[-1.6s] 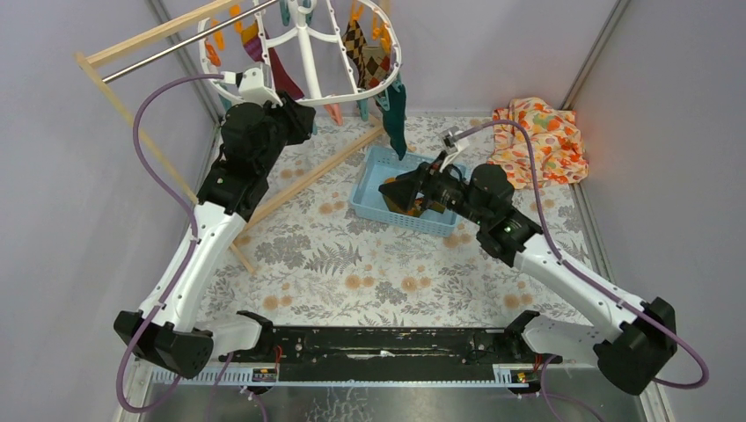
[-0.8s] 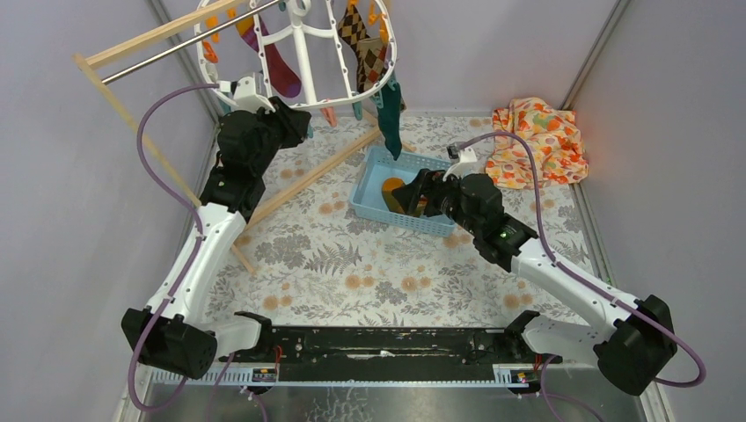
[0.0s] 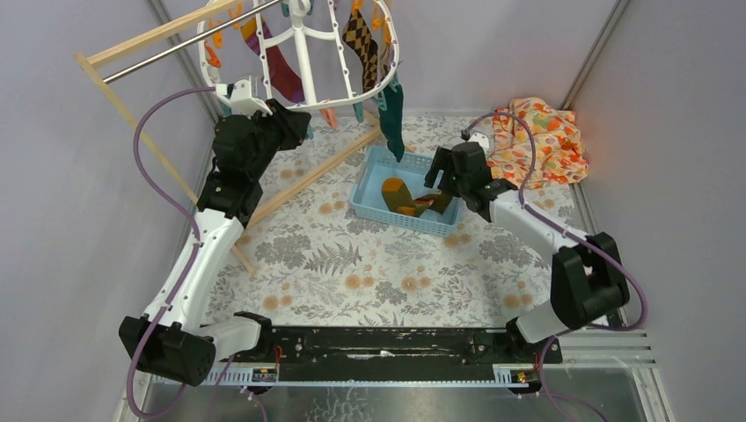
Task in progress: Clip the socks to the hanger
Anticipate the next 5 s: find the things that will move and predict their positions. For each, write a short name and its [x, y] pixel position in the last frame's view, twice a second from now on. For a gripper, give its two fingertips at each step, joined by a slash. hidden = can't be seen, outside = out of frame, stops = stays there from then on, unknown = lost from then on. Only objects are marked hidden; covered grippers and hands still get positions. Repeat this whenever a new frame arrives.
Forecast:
olive striped sock: [411, 199] [419, 195] [427, 190] [437, 189] [441, 202] [432, 217] [426, 229] [422, 237] [419, 243] [421, 239] [422, 236]
robot's right gripper: [428, 178]/[454, 185] [427, 197]/[448, 202] [428, 188]/[428, 188] [436, 162]/[436, 162] [432, 183]/[432, 183] [408, 213]/[412, 212] [395, 240]/[409, 234] [397, 246]/[410, 239] [400, 252]/[422, 251] [381, 238]/[403, 243] [389, 247]/[412, 253]

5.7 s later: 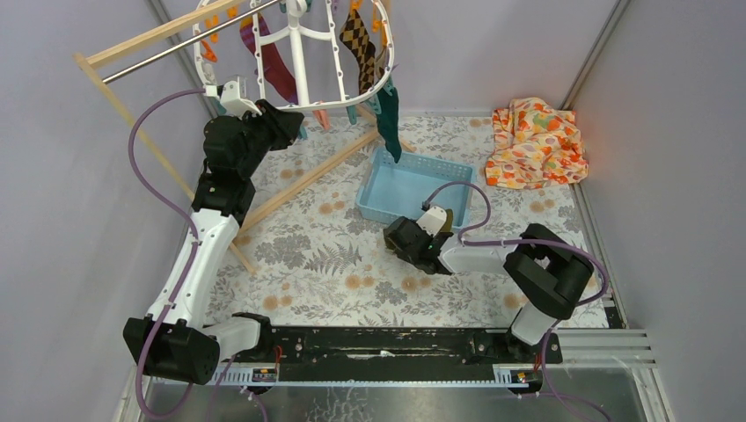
olive striped sock: [420, 233] [420, 224] [427, 176] [424, 186] [423, 216] [422, 211] [423, 211] [423, 211] [424, 210] stops
robot's right gripper: [403, 247]/[403, 247] [406, 236]/[406, 236] [433, 145]/[433, 145] [418, 199]/[418, 199] [419, 227]/[419, 227] [405, 230]/[426, 230] [398, 242]/[416, 239] [394, 244]/[410, 239] [395, 248]/[410, 241] [397, 238]/[412, 230] [394, 225]/[408, 218]

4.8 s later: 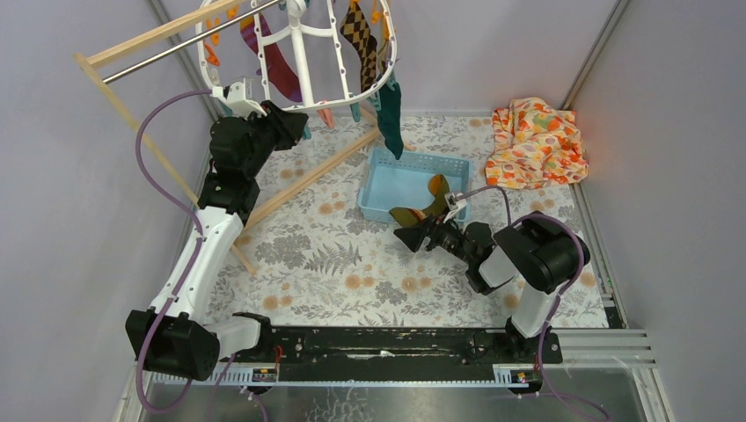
olive striped sock: [424, 205] [428, 206] [431, 206] [432, 205] [432, 204] [431, 205] [431, 205] [421, 197] [403, 185] [378, 177] [361, 178]
white round clip hanger: [296, 44] [295, 44] [295, 44] [292, 45] [290, 45] [290, 45] [289, 45] [291, 47] [296, 49] [303, 53] [311, 56]
robot's right gripper: [395, 229]/[410, 222] [393, 223]/[406, 219] [393, 180]/[410, 174] [397, 189]/[419, 181] [397, 201]/[417, 191] [396, 209]/[414, 200] [400, 204]/[403, 203] [407, 182]/[407, 182] [408, 169]/[408, 169] [370, 147]/[370, 147] [352, 152]/[352, 152]

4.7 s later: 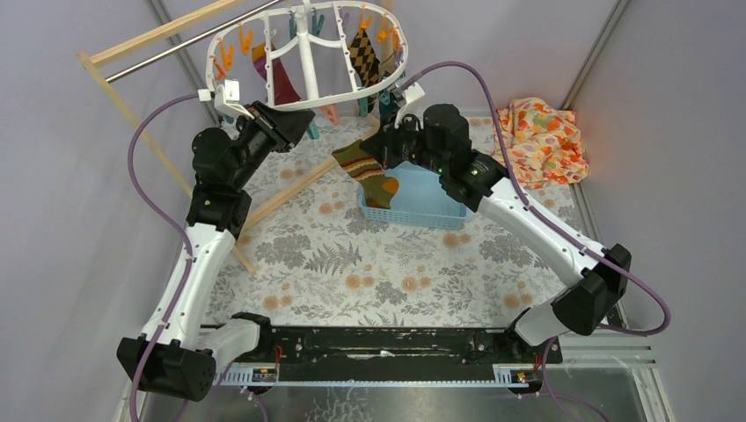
olive striped sock: [367, 174] [356, 180] [347, 180] [340, 182] [337, 187] [335, 191] [333, 192] [332, 177] [332, 178] [334, 178] [335, 186]
white round clip hanger: [307, 55] [313, 58] [318, 65] [320, 70] [315, 69] [310, 68] [303, 68] [288, 70] [287, 69] [286, 69] [285, 64]
robot's right gripper: [362, 144]/[362, 144] [347, 155]/[347, 155] [340, 144]/[340, 144] [333, 149]/[333, 149] [328, 149]/[328, 149] [328, 146]/[328, 146] [325, 143]/[325, 143] [327, 141]/[327, 141] [330, 140]/[330, 140] [328, 137]/[328, 137] [326, 136]/[326, 136]

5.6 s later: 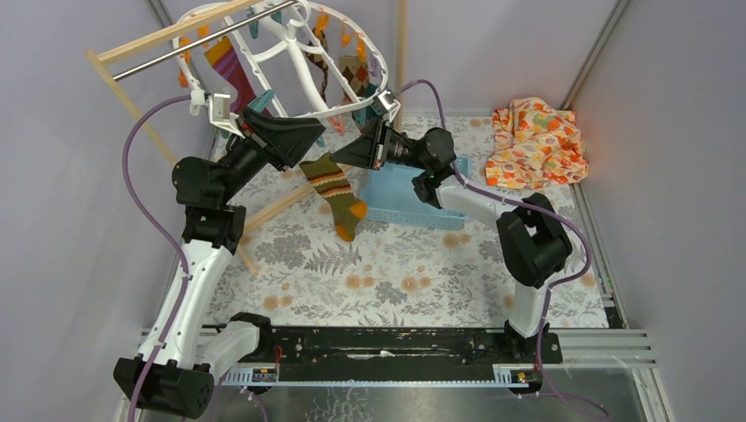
olive striped sock: [336, 196] [355, 195] [390, 180] [413, 174] [414, 197] [410, 198] hidden hidden hidden [403, 196] [403, 196]
white round clip hanger: [283, 56] [301, 63] [298, 65] [295, 63] [294, 64] [292, 63] [293, 61] [297, 46] [315, 46] [330, 50] [325, 50]
robot's left gripper: [319, 118]/[323, 123] [316, 117]/[325, 125] [316, 124]/[326, 133] [295, 132]/[319, 138] [283, 147]/[311, 147] [281, 143]/[310, 145] [276, 146]/[306, 146] [273, 152]/[303, 150] stops
robot's right gripper: [330, 156]/[330, 156] [355, 156]/[355, 156] [394, 141]/[394, 141] [418, 123]/[418, 123] [407, 155]/[428, 148] [335, 177]/[354, 158] [305, 163]/[329, 142] [296, 132]/[323, 114] [312, 140]/[339, 123] [348, 131]/[378, 117] [365, 117]/[395, 106]

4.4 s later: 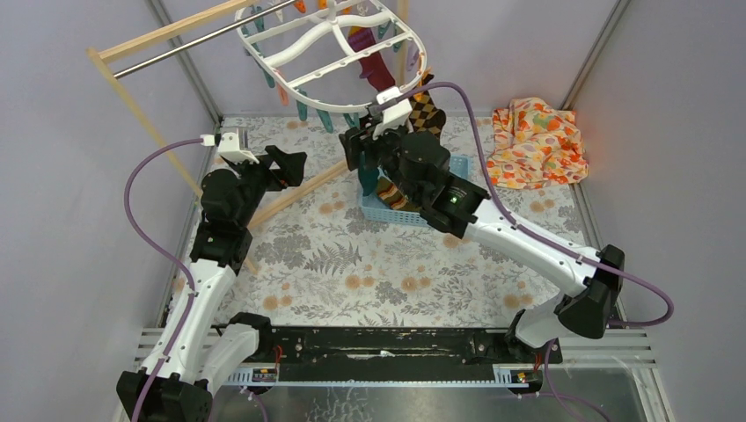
robot's left gripper: [275, 154]/[305, 152] [273, 153]/[303, 151] [244, 126]/[277, 120] [242, 131]/[276, 124] [243, 135]/[277, 128] [243, 135]/[277, 128] [260, 132]/[292, 128] [268, 116]/[296, 119] [272, 111]/[299, 119] stops
robot's right gripper: [341, 134]/[371, 120] [367, 117]/[397, 106] [353, 121]/[381, 108] [310, 144]/[331, 133] [360, 109]/[384, 103] [390, 95]/[415, 92] [375, 124]/[395, 116] [358, 134]/[376, 124] [348, 133]/[366, 122] [332, 126]/[349, 112] [322, 119]/[337, 105]

